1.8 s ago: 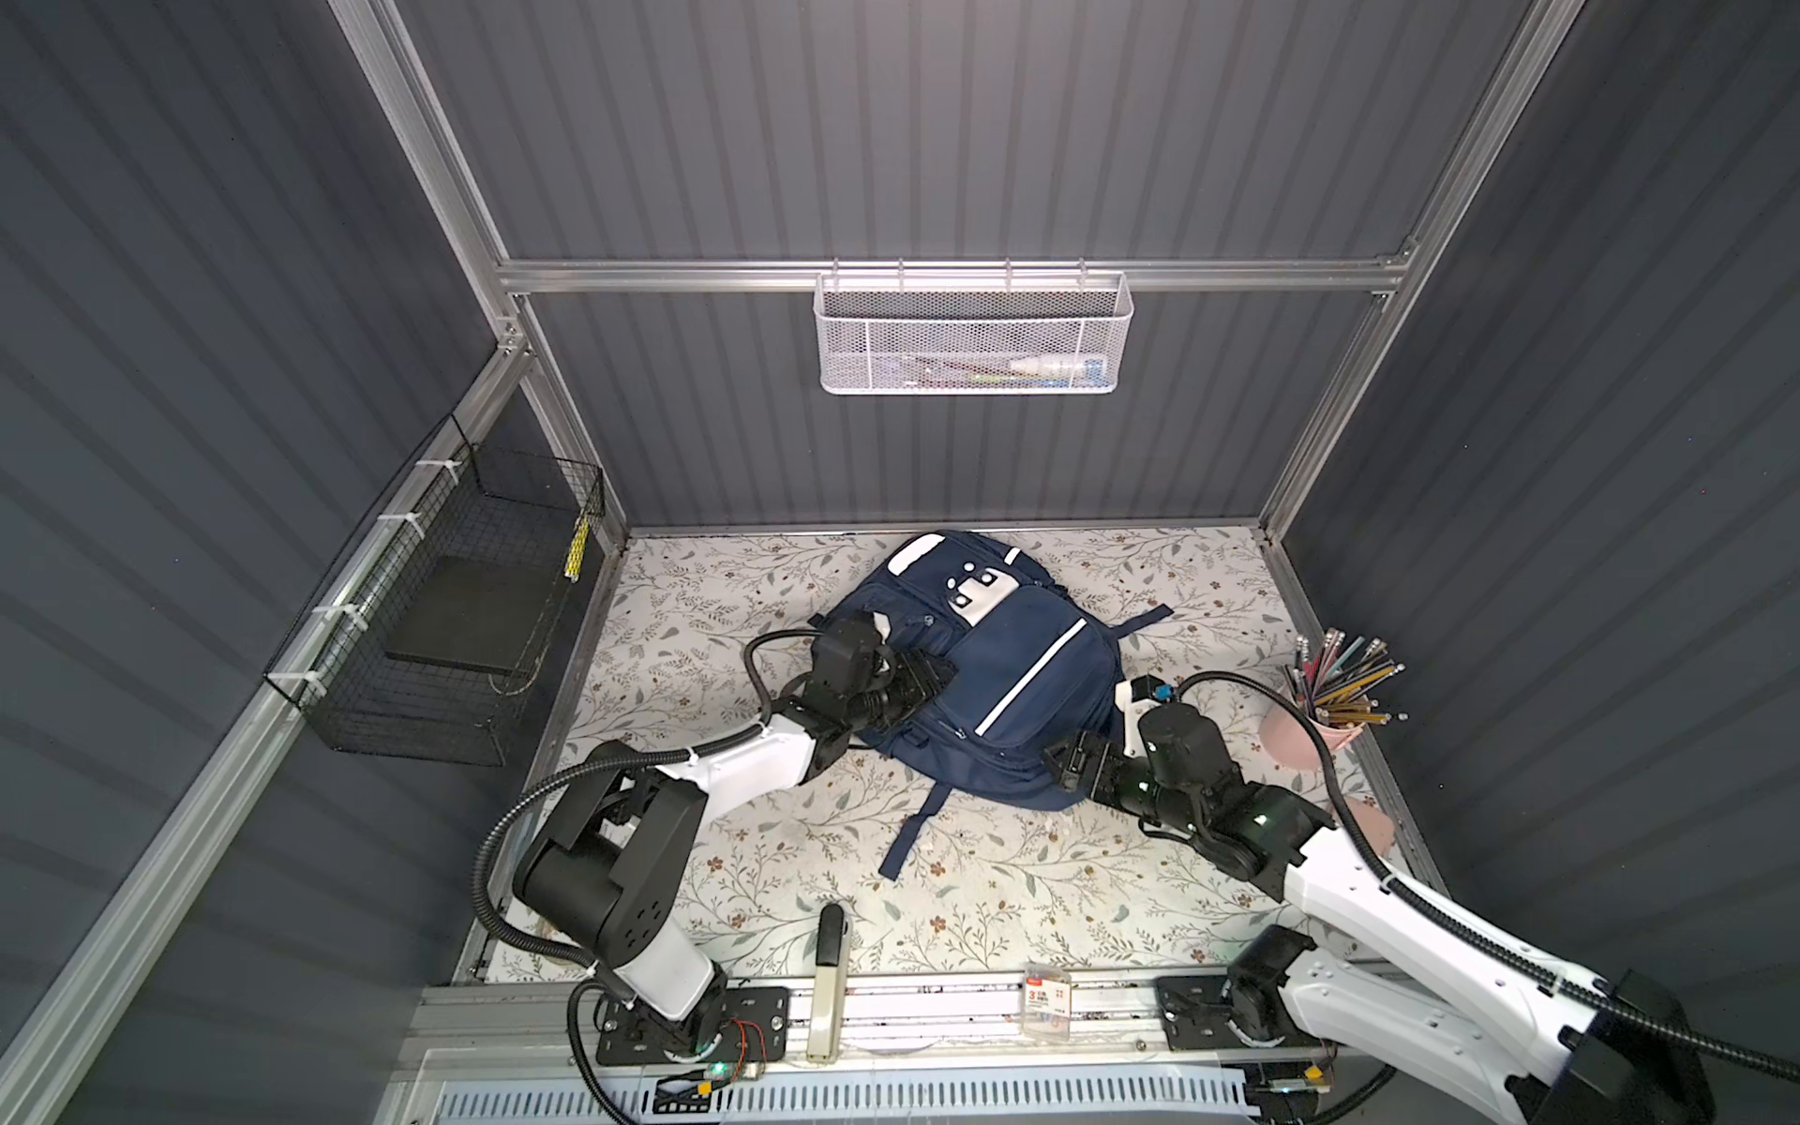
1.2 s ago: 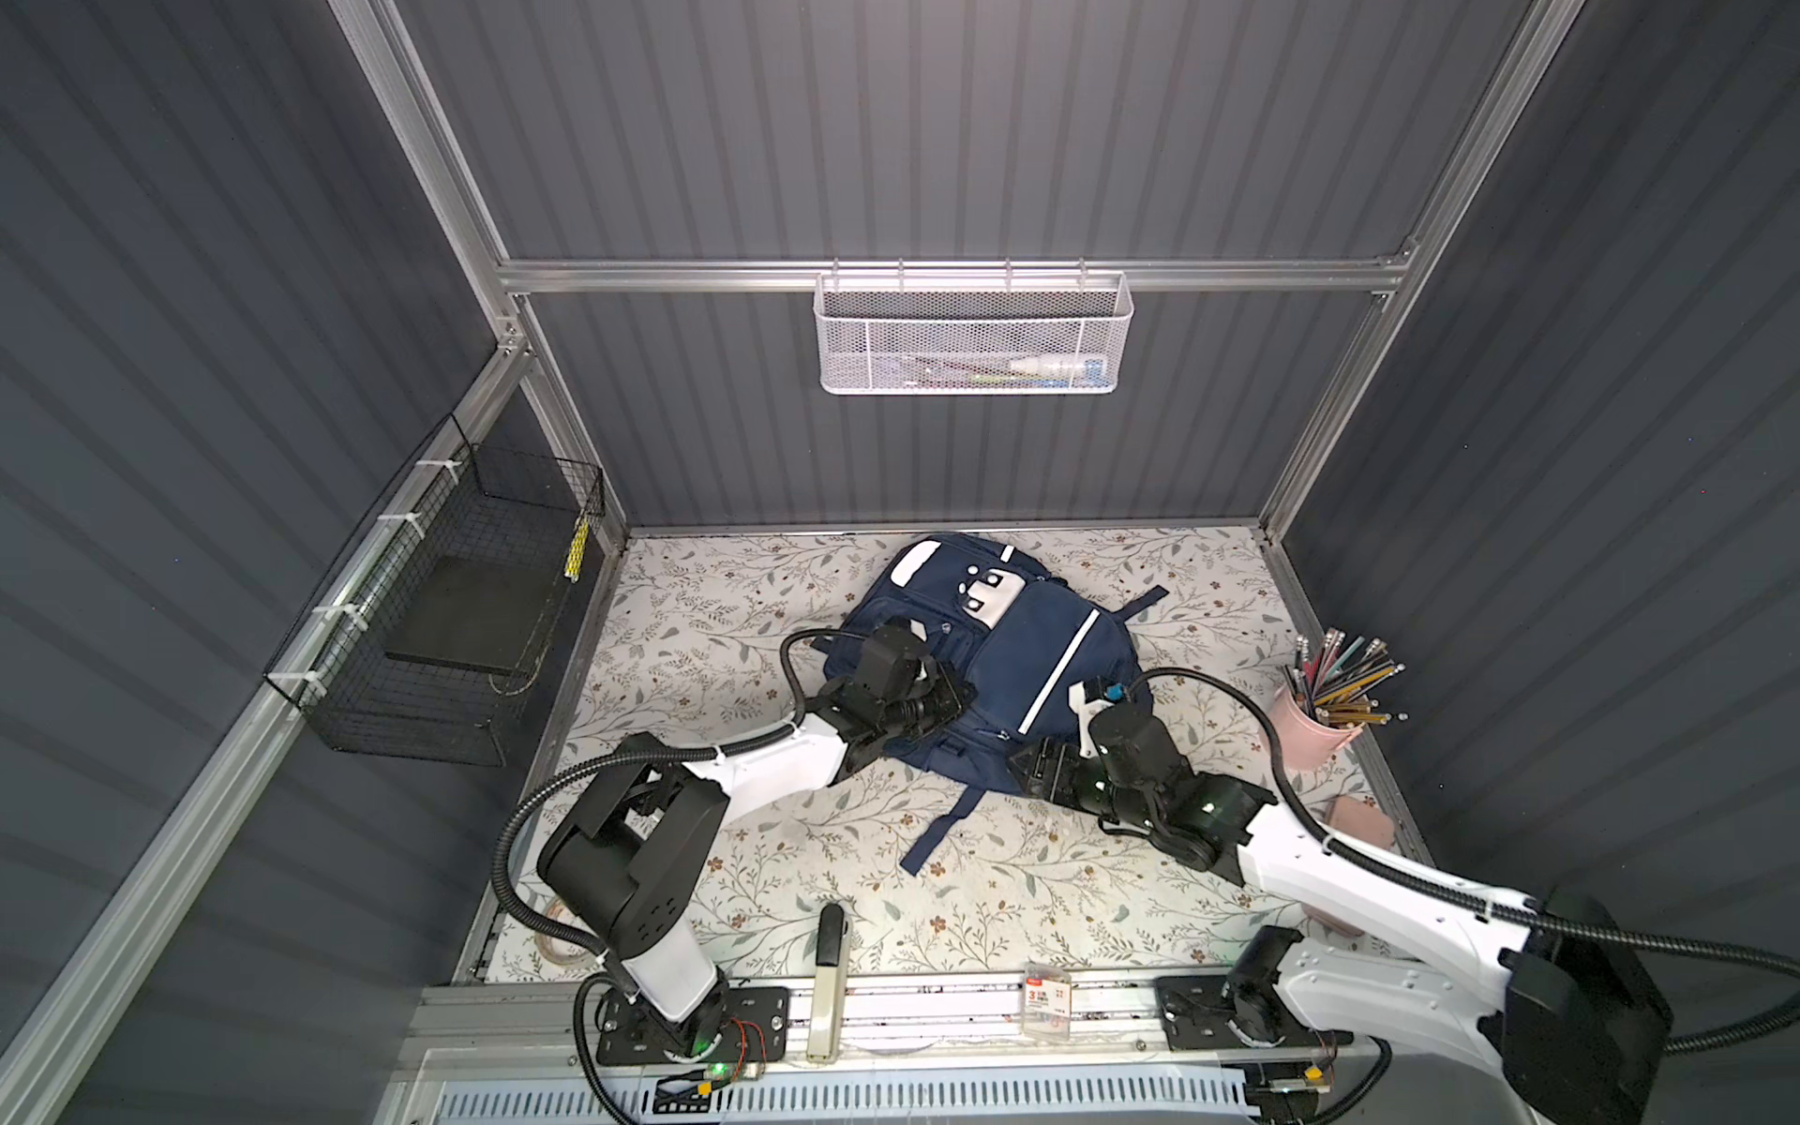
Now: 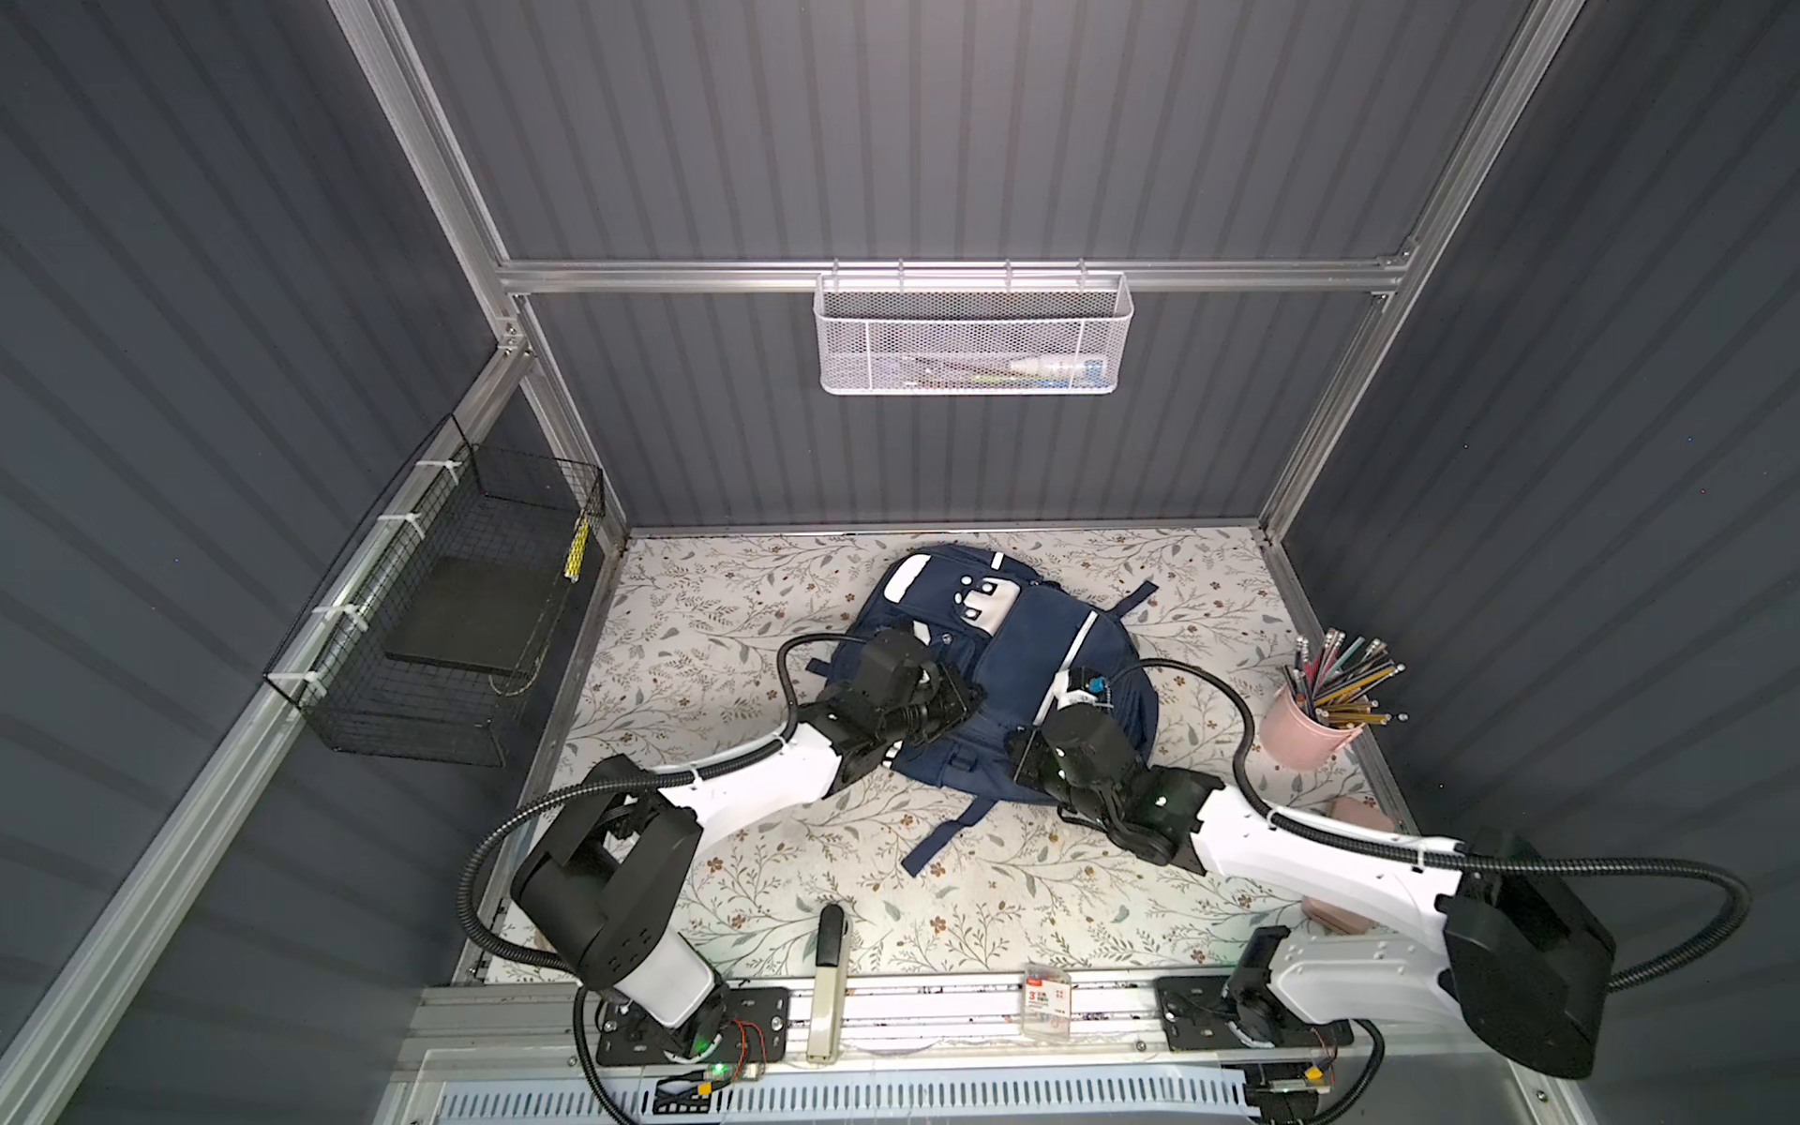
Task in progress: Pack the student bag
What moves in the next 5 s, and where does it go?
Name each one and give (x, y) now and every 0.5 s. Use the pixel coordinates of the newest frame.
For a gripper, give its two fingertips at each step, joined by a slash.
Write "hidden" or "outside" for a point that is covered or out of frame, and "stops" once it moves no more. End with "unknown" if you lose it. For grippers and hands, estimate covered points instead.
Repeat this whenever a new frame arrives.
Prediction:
navy blue backpack: (998, 675) (996, 678) (994, 682) (987, 686) (982, 686) (981, 686) (976, 688) (972, 689) (977, 691) (965, 688) (955, 685)
robot's left gripper: (984, 694)/(986, 693) (982, 701)/(984, 700) (979, 706)/(980, 705) (957, 706)/(958, 704) (952, 703)/(954, 701) (951, 706)/(953, 704) (950, 705)/(952, 704) (946, 702)/(947, 701) (927, 703)/(928, 702) (872, 683)/(916, 649) (898, 744)/(930, 717)
robot's right gripper: (1007, 735)/(1010, 736) (1040, 754)/(1041, 755) (1075, 762)/(1076, 762) (1091, 766)/(1091, 766) (1051, 745)/(1075, 746) (1039, 762)/(1060, 759) (1024, 776)/(1039, 771) (1060, 757)/(1061, 757) (1050, 761)/(1051, 761) (957, 773)/(958, 773) (928, 769)/(930, 769)

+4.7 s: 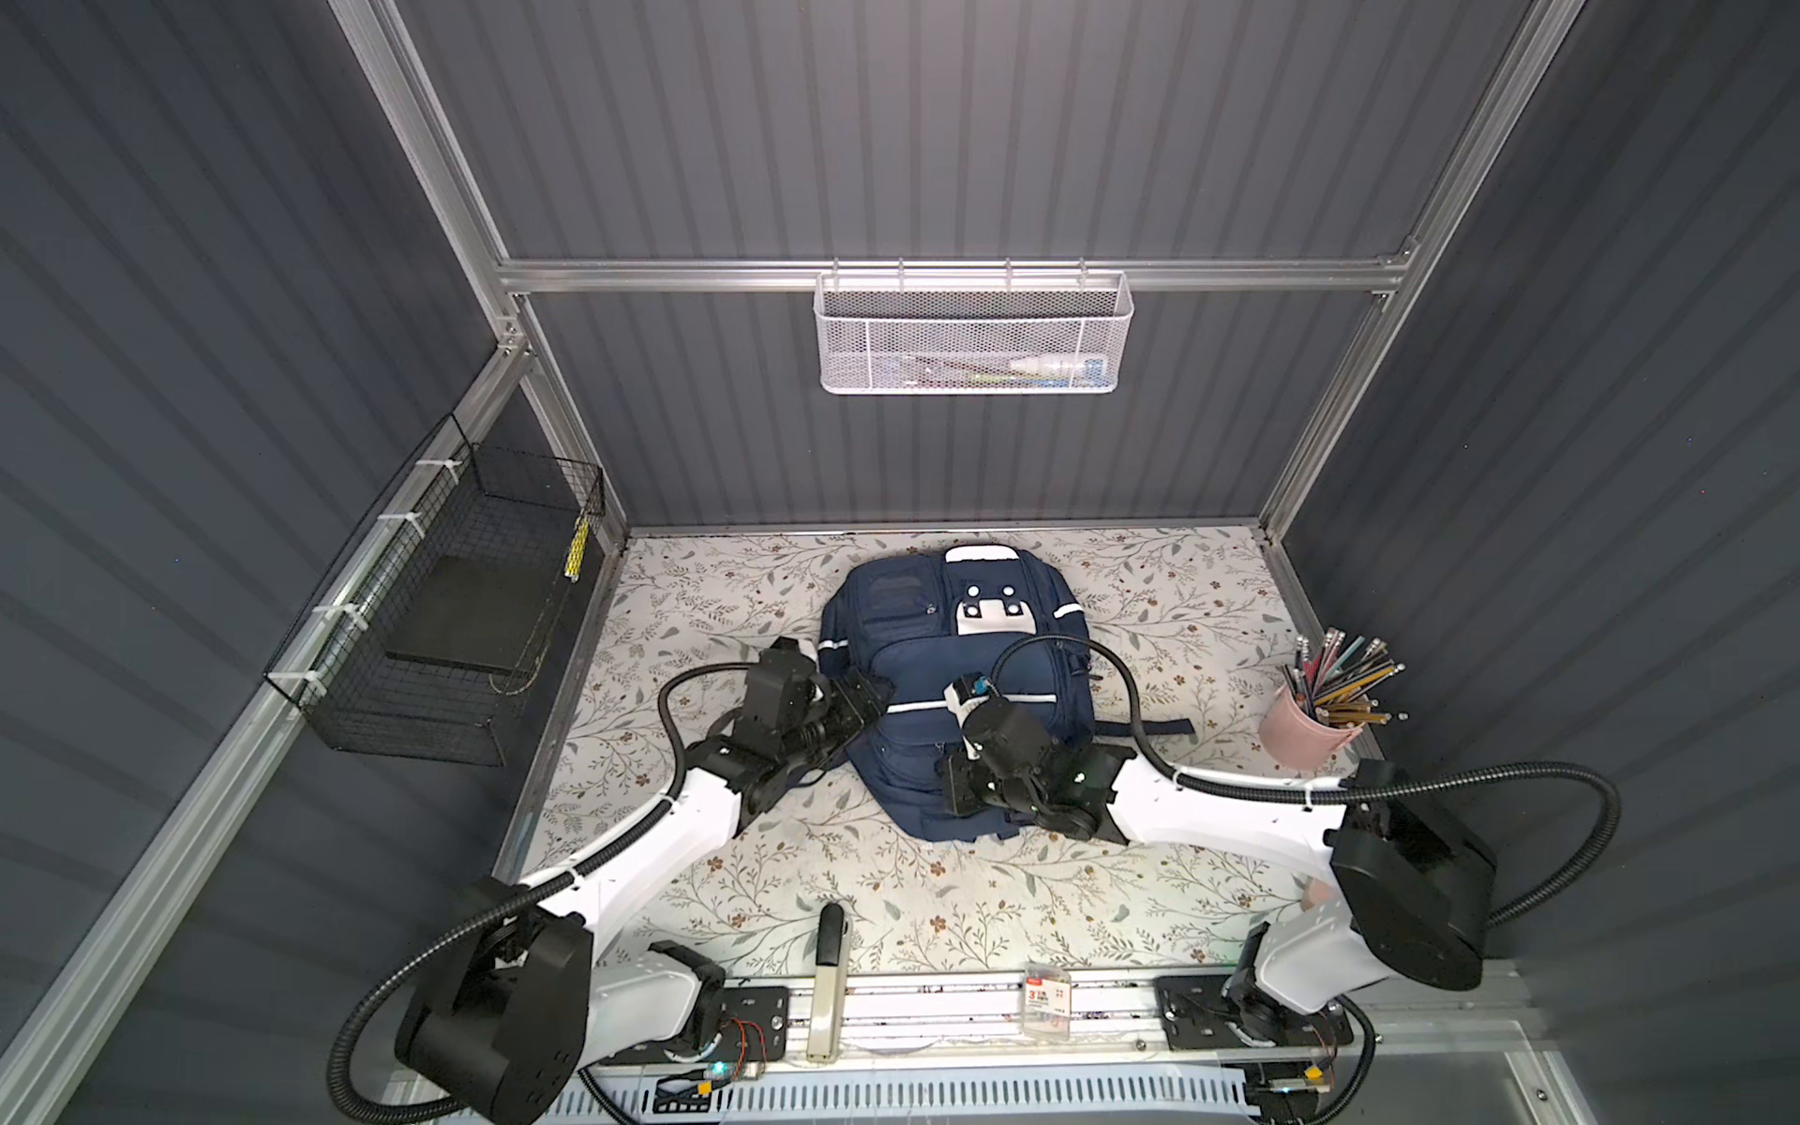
robot's left gripper: (860, 719)/(896, 687) (906, 737)/(908, 735) (884, 717)/(887, 716) (867, 712)/(869, 710) (874, 714)/(876, 713) (874, 714)/(876, 712) (872, 714)/(873, 712) (861, 717)/(869, 710) (832, 679)/(858, 649) (896, 735)/(917, 703) (905, 772)/(927, 737)
robot's right gripper: (935, 765)/(936, 764) (933, 771)/(934, 771) (1000, 752)/(1001, 752) (1077, 734)/(1077, 734) (1007, 767)/(1028, 759) (992, 752)/(999, 749) (1016, 744)/(1018, 743) (1029, 736)/(1030, 736) (955, 772)/(957, 772) (936, 775)/(937, 775) (933, 775)/(935, 774)

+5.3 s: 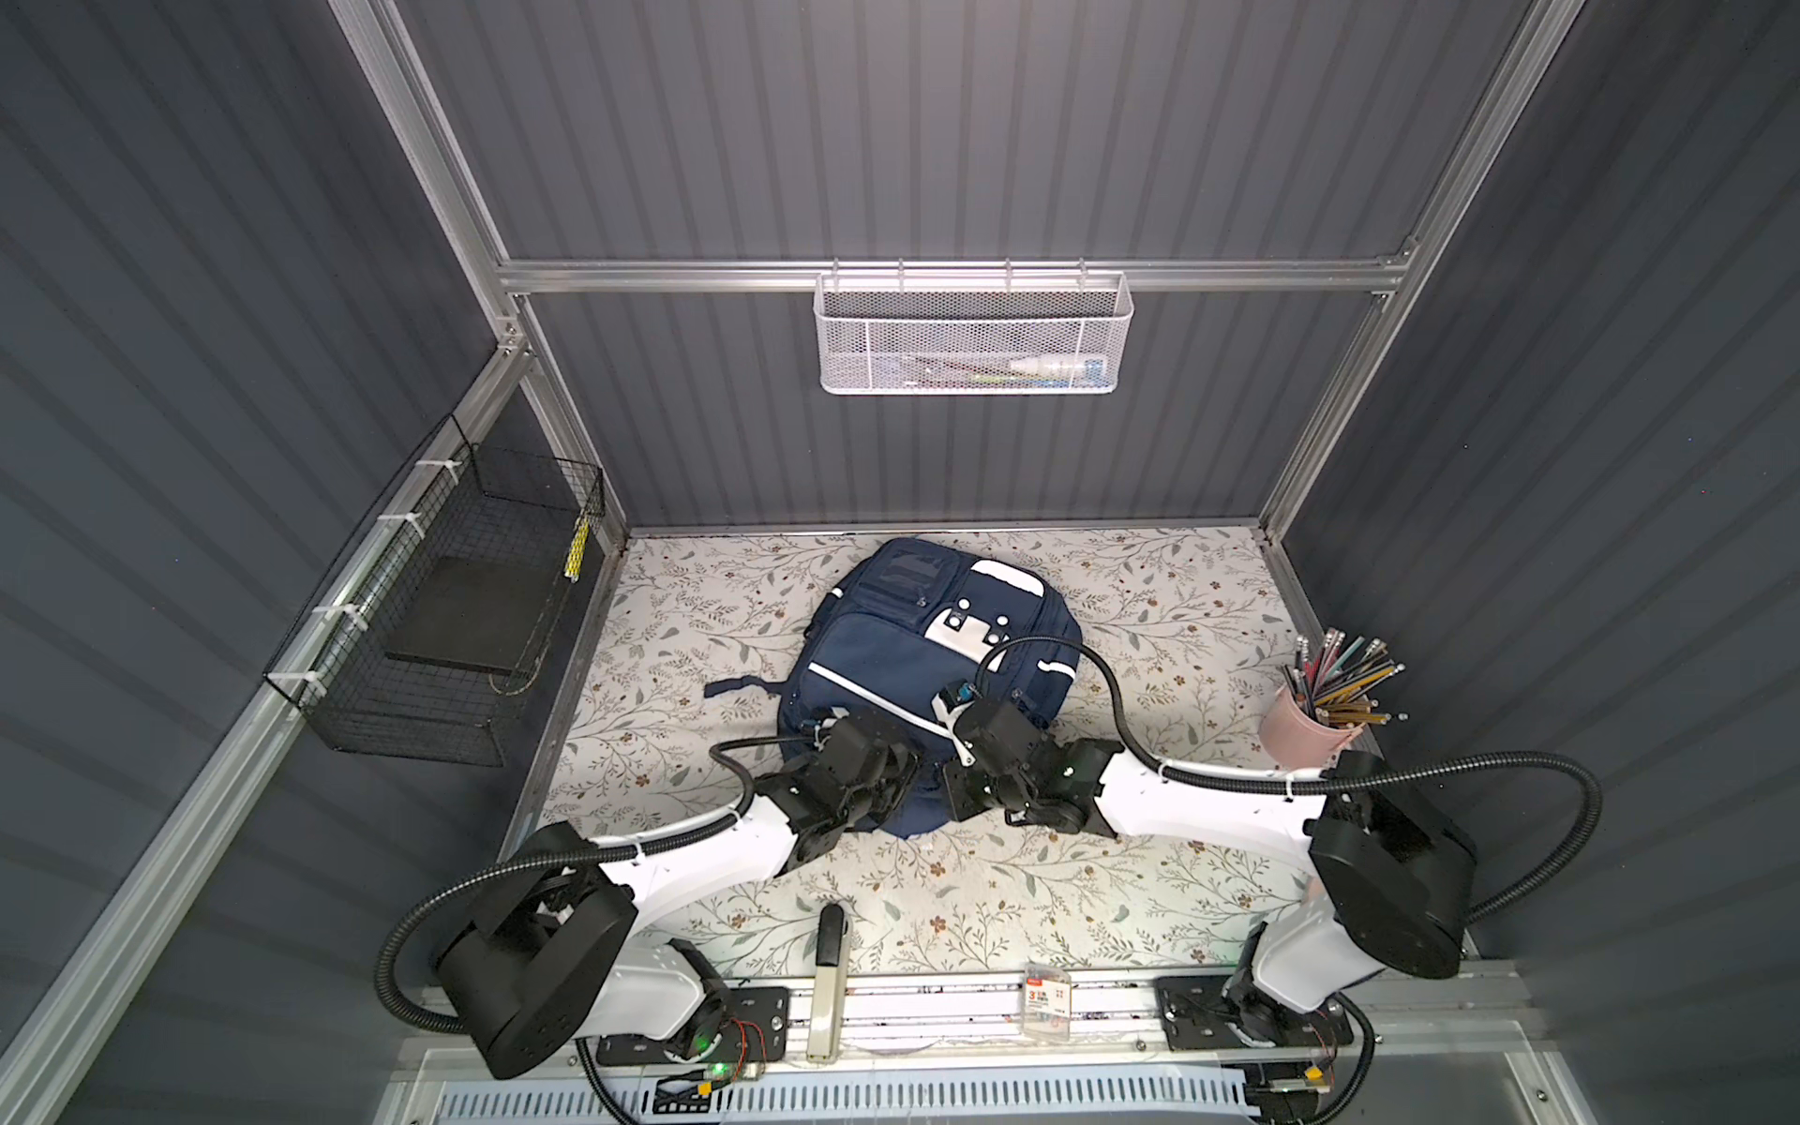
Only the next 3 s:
navy blue backpack: (928, 681) (933, 681) (949, 683) (964, 684) stops
robot's left gripper: (916, 759)/(923, 747) (917, 745)/(918, 743) (922, 740)/(924, 737) (901, 733)/(945, 692) (724, 652)/(797, 630) (674, 709)/(742, 698) (686, 700)/(752, 691)
robot's right gripper: (933, 775)/(935, 774) (982, 742)/(983, 742) (992, 731)/(993, 731) (1058, 709)/(1084, 704) (1154, 646)/(1228, 655) (1180, 686)/(1249, 694) (1176, 664)/(1244, 670)

